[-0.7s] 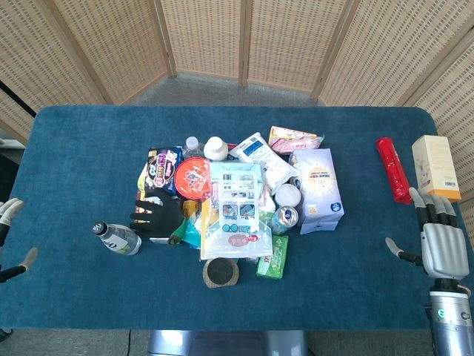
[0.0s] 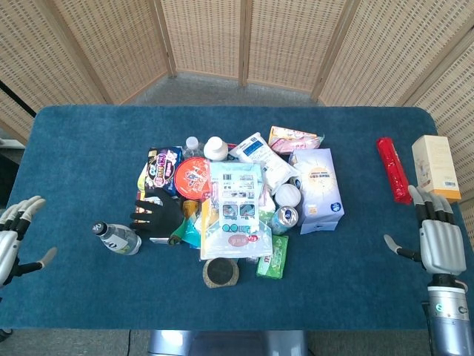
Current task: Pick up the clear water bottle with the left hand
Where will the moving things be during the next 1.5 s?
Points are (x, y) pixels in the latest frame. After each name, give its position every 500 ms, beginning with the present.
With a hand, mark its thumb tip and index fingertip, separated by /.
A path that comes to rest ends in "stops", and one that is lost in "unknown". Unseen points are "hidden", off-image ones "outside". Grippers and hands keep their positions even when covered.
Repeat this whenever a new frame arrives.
clear water bottle with black cap: (118, 238) (118, 238) (112, 239) (97, 228)
left robot hand: (55, 249)/(44, 201) (101, 260)/(92, 205) (111, 245)/(114, 228) (94, 234)/(101, 227)
right robot hand: (386, 237)/(410, 187) (387, 239)/(413, 188) (394, 243)/(423, 193) (398, 245)/(429, 196)

